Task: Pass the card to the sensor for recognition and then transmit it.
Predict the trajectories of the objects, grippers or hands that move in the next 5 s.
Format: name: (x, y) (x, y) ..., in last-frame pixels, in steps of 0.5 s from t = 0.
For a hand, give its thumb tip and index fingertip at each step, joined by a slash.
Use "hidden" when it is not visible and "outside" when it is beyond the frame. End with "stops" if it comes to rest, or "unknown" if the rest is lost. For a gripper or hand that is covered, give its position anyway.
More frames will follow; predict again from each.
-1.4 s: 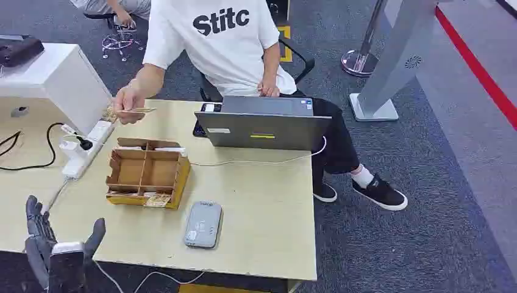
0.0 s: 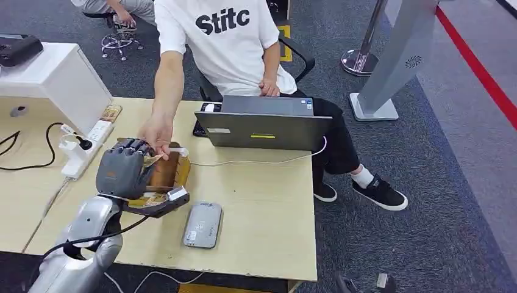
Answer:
small yellow card: (149, 160) (158, 176) (166, 192) (180, 206) (198, 216) (203, 213) (175, 185) (150, 158) (165, 152) (178, 148) (182, 145)
left robot hand: (151, 166)/(152, 151) (159, 182)/(162, 167) (167, 197)/(173, 183) (181, 211)/(188, 197) (197, 220)/(204, 208) (201, 218)/(209, 205) (174, 191)/(179, 176) (150, 169)/(154, 150) (169, 190)/(176, 157) (180, 209)/(191, 165) (165, 223)/(181, 182)
right robot hand: (340, 279)/(349, 282) (337, 277)/(346, 278) (334, 274)/(343, 274) (330, 271)/(340, 271) (328, 269)/(337, 269) (326, 269)/(336, 269) (326, 269)/(335, 269) (325, 270)/(335, 270) (325, 270)/(335, 270) stops
human hand on the left: (156, 151)/(166, 157) (156, 144)/(160, 152) (156, 138)/(155, 146) (157, 134)/(150, 142) (157, 134)/(150, 142) (158, 134)/(151, 141) (152, 137)/(143, 142) (147, 139)/(138, 143) (157, 136)/(149, 139) (159, 133)/(150, 137) (132, 134)/(115, 143)

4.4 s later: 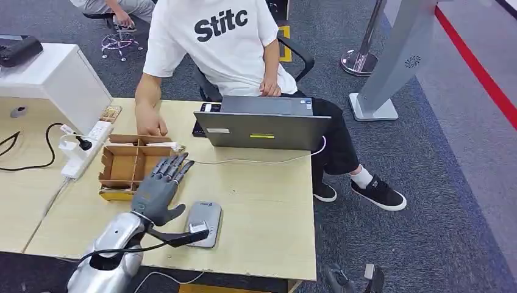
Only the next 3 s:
left robot hand: (183, 206)/(193, 162) (168, 221)/(183, 179) (159, 220)/(173, 179) (151, 215)/(162, 176) (150, 210)/(158, 181) (149, 205)/(154, 186) (148, 202)/(151, 189)
human hand on the left: (165, 133)/(158, 136) (137, 133)/(122, 142) stops

